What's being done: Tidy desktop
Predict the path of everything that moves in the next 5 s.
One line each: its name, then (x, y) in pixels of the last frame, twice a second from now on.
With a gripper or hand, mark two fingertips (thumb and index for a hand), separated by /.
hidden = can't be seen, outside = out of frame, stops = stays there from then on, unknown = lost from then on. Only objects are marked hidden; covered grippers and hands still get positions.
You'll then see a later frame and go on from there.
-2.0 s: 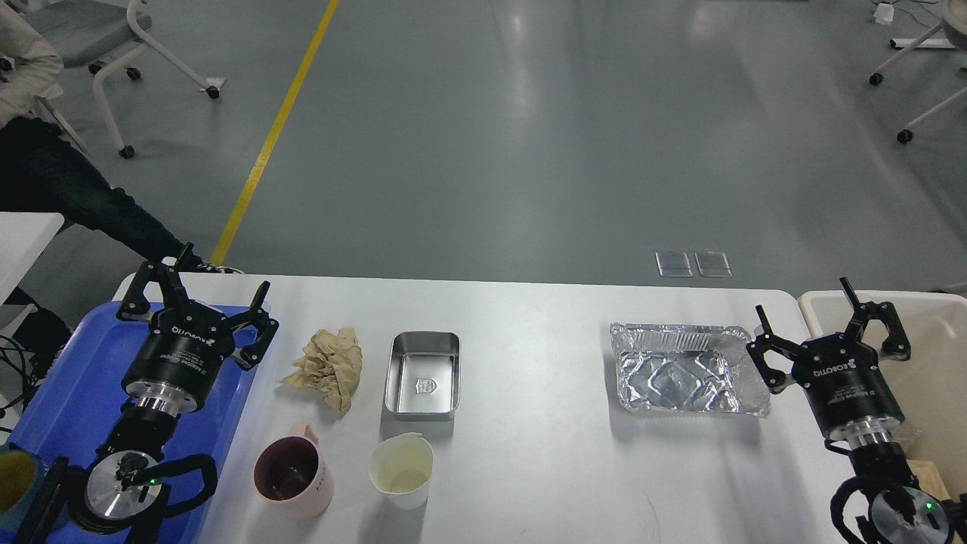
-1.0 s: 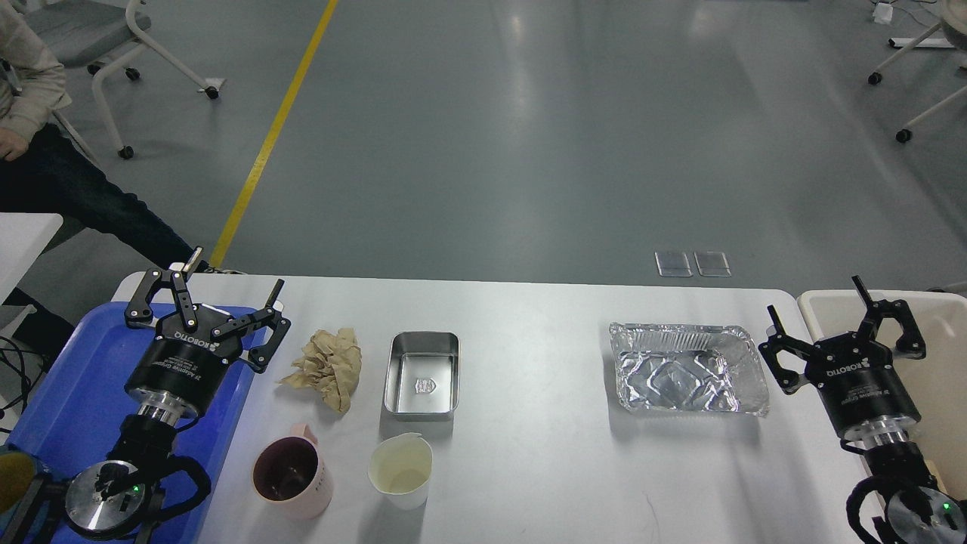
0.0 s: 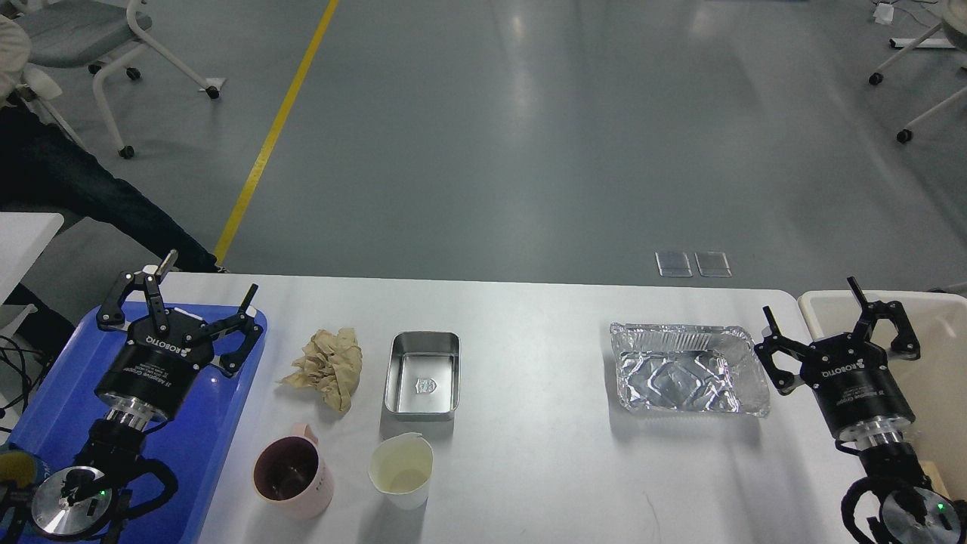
hand on the left: outside outside (79, 148)/(74, 157) (90, 157)/(81, 169) (91, 157)/(82, 169) (91, 157)/(82, 169) (88, 160)/(79, 171) (61, 150)/(56, 167) (86, 153)/(81, 165) (86, 155)/(96, 167) (85, 156)/(98, 168)
robot's left gripper: (192, 259)/(259, 294) (157, 274)/(199, 326) (127, 263)/(119, 322) (105, 256)/(64, 302) (152, 263)/(128, 287) (151, 357)/(108, 378) (127, 355)/(78, 376) (159, 365)/(114, 388) (174, 408)/(128, 429) (253, 442)/(214, 444) (262, 450)/(225, 448)
robot's right gripper: (845, 273)/(769, 299) (842, 273)/(767, 301) (837, 269)/(763, 299) (837, 275)/(764, 304) (837, 277)/(764, 306) (819, 282)/(749, 313) (821, 287)/(752, 318) (823, 287)/(754, 318) (822, 290)/(753, 321) (815, 293)/(747, 325) (816, 296)/(747, 327)

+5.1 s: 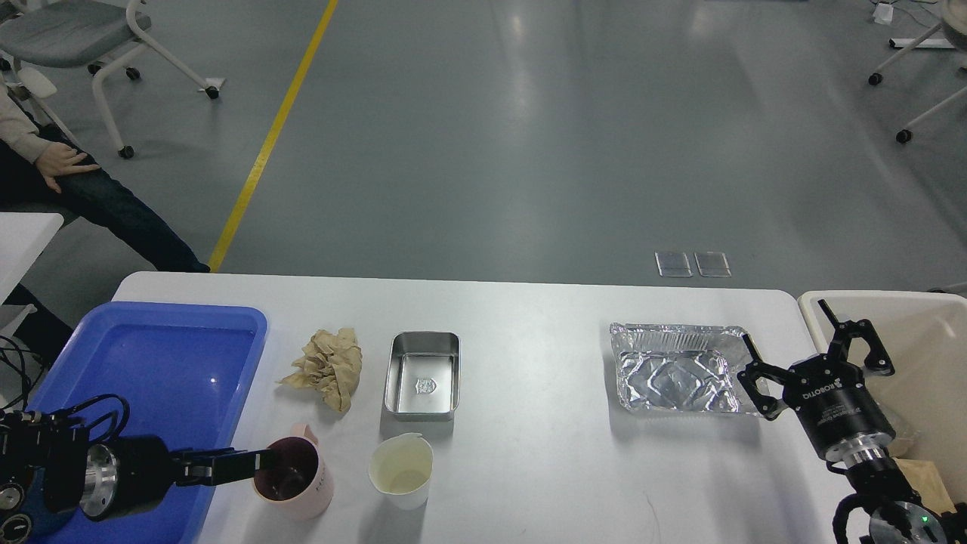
pink HOME mug: (293, 473) (293, 473) (289, 482) (281, 464) (215, 443) (157, 451) (98, 459) (90, 479) (115, 485) (134, 485) (133, 485)
robot's left gripper: (270, 450)/(235, 449) (268, 467)/(249, 466) (259, 478)/(259, 478) (262, 457)/(262, 457) (163, 390)/(163, 390) (73, 387)/(73, 387) (62, 451)/(61, 451) (44, 476)/(43, 476) (87, 478)/(83, 478) (126, 464)/(71, 467) (139, 380)/(86, 376)

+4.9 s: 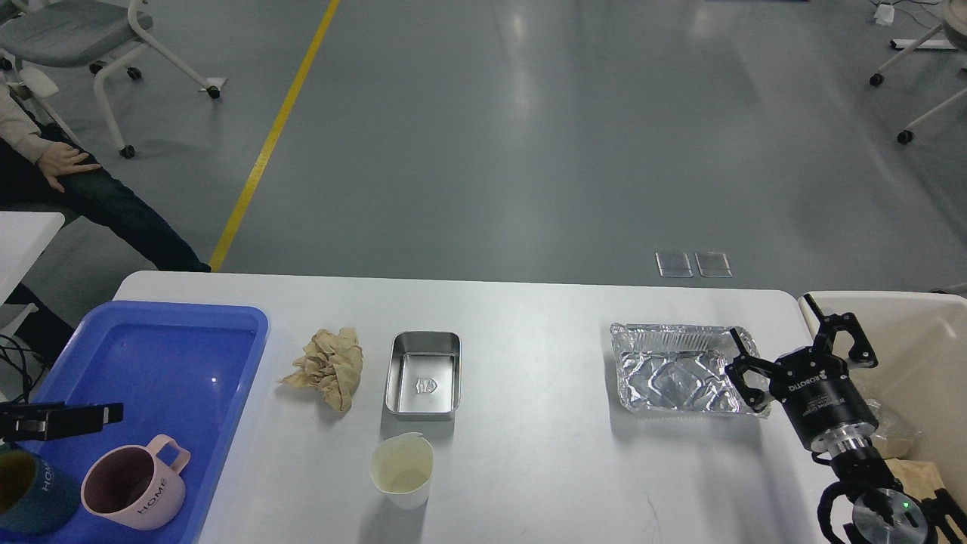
small stainless steel tray: (422, 375) (422, 375) (422, 375) (422, 375) (422, 375) (422, 375) (422, 375) (422, 375) (423, 375) (417, 378) (393, 351)
robot's left gripper: (120, 412)/(64, 412) (222, 351)/(176, 344) (226, 346)/(181, 339) (213, 352)/(168, 351) (291, 338)/(252, 346) (374, 337)/(335, 342) (393, 362)/(360, 362) (393, 368)/(373, 368) (402, 379)/(384, 379) (388, 388)/(384, 388) (401, 369)/(401, 369)

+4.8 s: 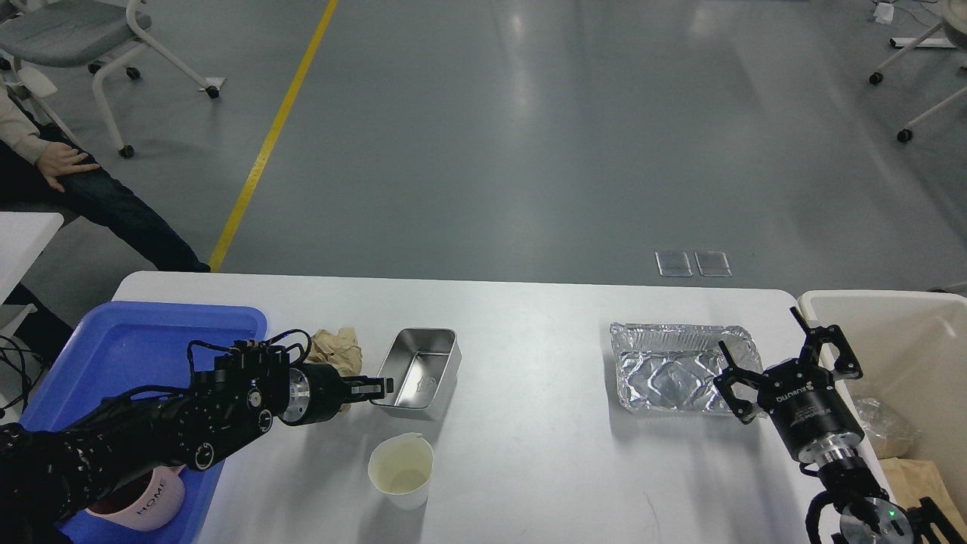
small stainless steel tray: (417, 372) (356, 321) (253, 288) (150, 305) (149, 345) (175, 363) (192, 375) stops
hand on the left: (85, 156)/(98, 168) (85, 156)/(98, 168) (86, 155)/(100, 166) (86, 155)/(100, 166) (85, 156)/(98, 168) (86, 156)/(99, 167) (86, 156)/(100, 166) (86, 156)/(100, 166) (92, 152)/(103, 160) (103, 145)/(113, 151) (119, 137)/(123, 146)
robot's left gripper: (390, 380)/(390, 380) (377, 344)/(377, 344) (196, 293)/(194, 293) (108, 320)/(104, 321) (114, 370)/(110, 371) (157, 369)/(127, 376) (167, 327)/(114, 343) (185, 225)/(152, 257) (216, 208)/(216, 258) (178, 207)/(231, 251) (188, 220)/(245, 258)
robot's right gripper: (788, 303)/(724, 334) (785, 301)/(721, 332) (772, 301)/(709, 332) (760, 295)/(698, 328) (759, 290)/(697, 322) (761, 290)/(698, 322) (762, 289)/(699, 322) (762, 290)/(700, 323) (770, 290)/(708, 323) (794, 275)/(744, 323) (818, 290)/(814, 349)

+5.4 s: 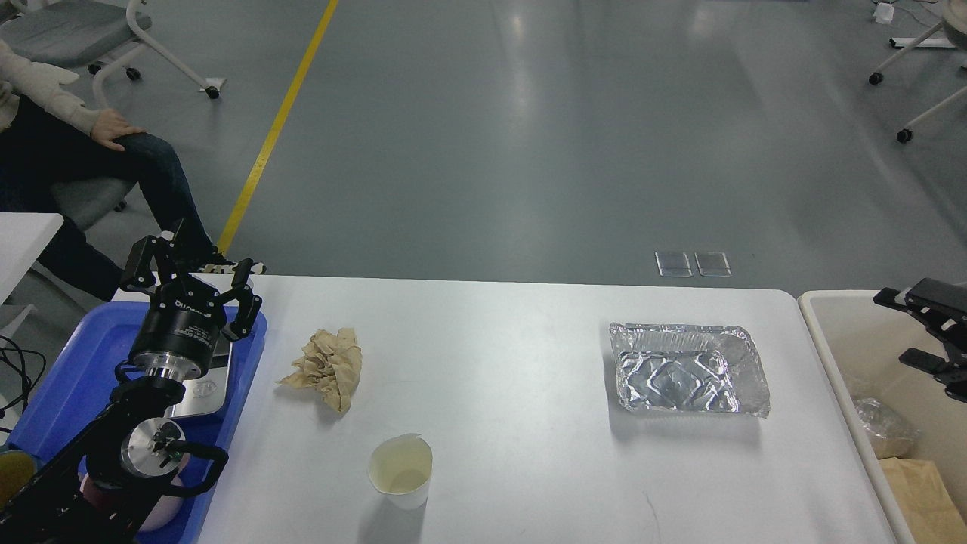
hand on the left: (139, 130)/(124, 148) (134, 117)/(125, 135) (14, 121)/(12, 141) outside outside outside outside (21, 118)/(24, 133) (38, 117)/(44, 131) (60, 113)/(69, 125) (61, 106)/(69, 118)
hand on the right: outside outside (159, 128)/(173, 111) (151, 130)/(165, 114) (138, 130)/(152, 116) (90, 111)/(105, 102) (35, 83)/(50, 84) (47, 84)/(59, 84) (74, 83)/(85, 82) (89, 80)/(101, 79) (90, 80)/(103, 79)
robot's left gripper: (189, 220)/(246, 257) (194, 244)/(248, 280) (199, 255)/(253, 289) (198, 259)/(251, 294) stops
robot's right gripper: (873, 290)/(897, 344) (873, 287)/(905, 337) (847, 282)/(874, 333) (844, 242)/(884, 277) (837, 318)/(898, 324) (826, 349)/(889, 330) (816, 378)/(878, 363) (759, 360)/(813, 352) (748, 360)/(801, 365) (717, 365)/(766, 375) (707, 371)/(750, 381)

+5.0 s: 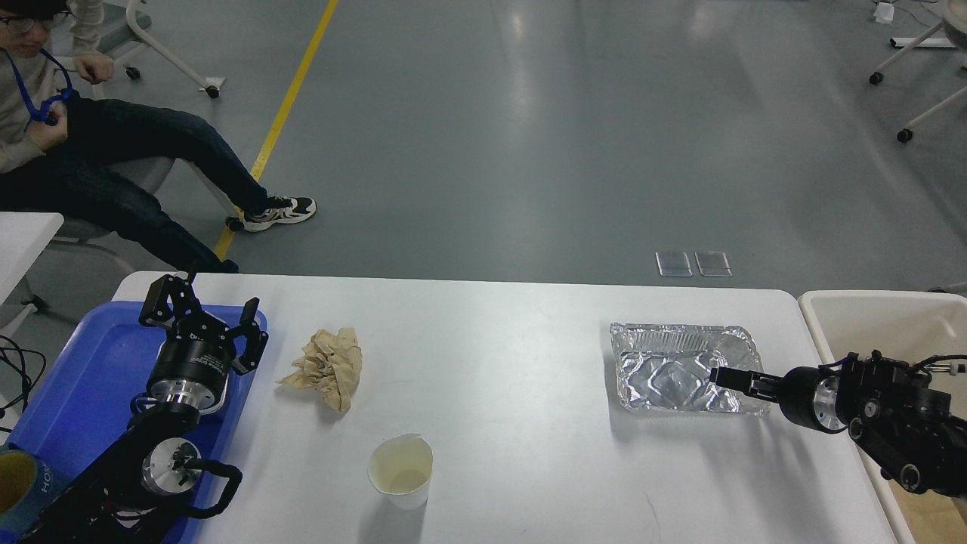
aluminium foil tray: (689, 370) (689, 370) (688, 363) (683, 339) (744, 336) (825, 351) (765, 374) (680, 393) (600, 379) (547, 357) (541, 348)
hand on the left: (59, 106)/(67, 118) (83, 113)/(92, 122) (105, 112)/(116, 120) (125, 109)/(134, 116) (132, 102)/(142, 110) (135, 104)/(145, 110) (144, 101)/(154, 107) (135, 100)/(145, 107) stops
hand on the right: (89, 80)/(103, 79) (100, 79)/(110, 79) (110, 78)/(121, 77) (125, 77)/(136, 77) (132, 79)/(142, 79) (135, 78)/(145, 78) (144, 77)/(155, 77) (136, 77)/(147, 77) stops
robot's left gripper: (200, 262)/(253, 297) (200, 264)/(252, 299) (203, 265)/(255, 300) (202, 266)/(254, 301) (203, 261)/(255, 295) (204, 260)/(256, 294) (203, 262)/(256, 296) (205, 262)/(257, 296) (205, 264)/(257, 298) (221, 269)/(270, 306) (204, 258)/(260, 291)
robot's right gripper: (708, 371)/(753, 382) (714, 377)/(737, 382) (731, 389)/(731, 389) (730, 361)/(730, 361) (795, 359)/(795, 359) (895, 374)/(895, 374) (803, 399)/(803, 399) (723, 398)/(723, 398) (651, 378)/(651, 378) (602, 347)/(602, 347) (598, 343)/(598, 343)

